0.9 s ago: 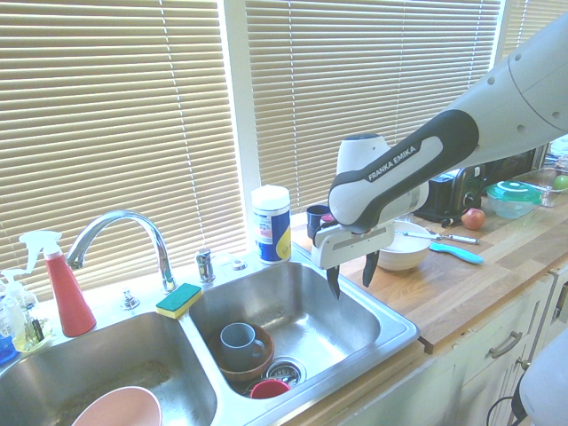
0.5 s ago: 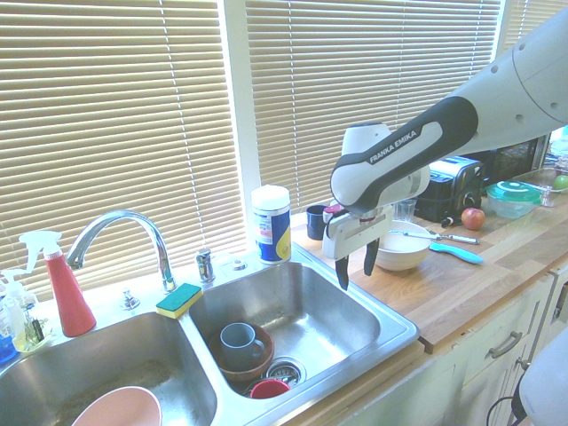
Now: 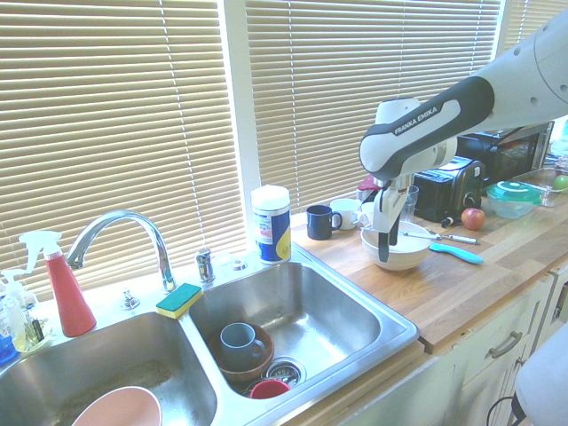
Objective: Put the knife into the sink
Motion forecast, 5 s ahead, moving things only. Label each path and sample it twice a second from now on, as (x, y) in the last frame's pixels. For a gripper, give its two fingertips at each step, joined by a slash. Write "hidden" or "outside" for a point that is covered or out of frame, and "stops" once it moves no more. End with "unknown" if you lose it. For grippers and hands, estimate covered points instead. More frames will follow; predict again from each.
silver table knife: (401, 233) (401, 233) (401, 233) (401, 233) (402, 233) (398, 231) (382, 225) (347, 237) (308, 283) (291, 328) (290, 351)
Franka robot gripper: (383, 262)/(392, 245) (397, 239)/(406, 225) (408, 245)/(416, 231) (412, 249)/(419, 237) (416, 248)/(420, 241) (411, 244)/(414, 240) (386, 237)/(392, 233) (346, 249)/(354, 246) (306, 296)/(314, 292) (289, 342)/(296, 338) (289, 363)/(296, 360)

